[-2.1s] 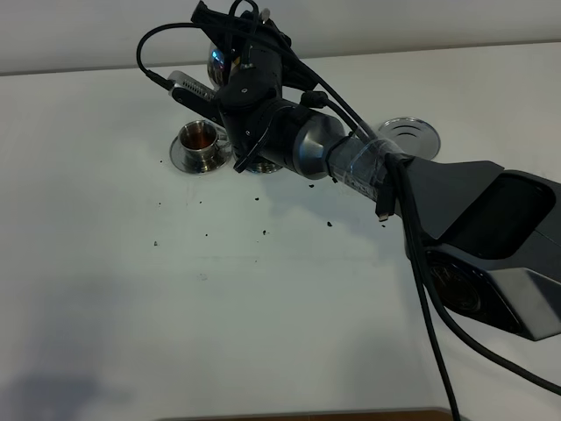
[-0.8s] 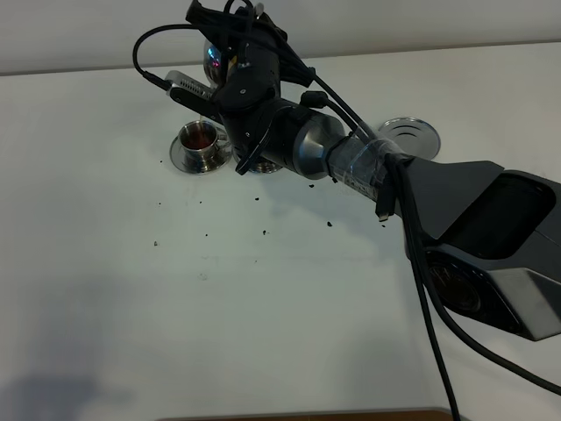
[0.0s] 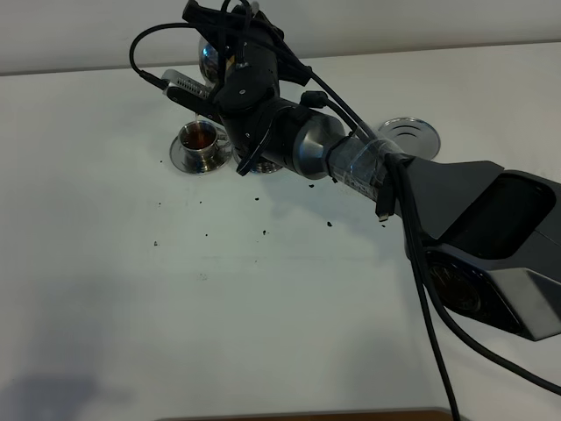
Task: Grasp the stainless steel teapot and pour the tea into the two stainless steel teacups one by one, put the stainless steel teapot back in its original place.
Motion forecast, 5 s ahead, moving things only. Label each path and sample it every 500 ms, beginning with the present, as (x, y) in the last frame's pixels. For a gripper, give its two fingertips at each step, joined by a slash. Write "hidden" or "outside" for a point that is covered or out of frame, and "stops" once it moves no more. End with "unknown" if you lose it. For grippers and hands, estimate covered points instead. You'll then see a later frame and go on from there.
stainless steel teapot: (227, 65) (238, 72) (251, 80) (253, 96) (250, 122) (271, 168) (284, 150) (324, 127) (384, 98) (412, 94) (409, 110)
black robot gripper: (262, 80)/(270, 69) (269, 92)/(278, 83) (280, 107)/(289, 97) (286, 129)/(296, 120) (291, 155)/(302, 146) (306, 202)/(317, 194) (316, 186)/(327, 179) (355, 164)/(367, 157) (413, 137)/(424, 130) (439, 135)/(450, 128) (434, 150)/(445, 143)

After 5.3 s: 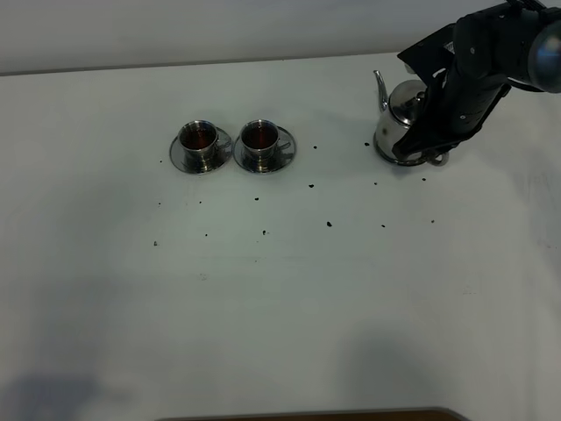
black robot gripper: (430, 160)/(442, 153) (433, 160)/(445, 153) (442, 166)/(461, 156) (453, 174)/(480, 161) (461, 181)/(495, 164) outside outside outside outside outside outside

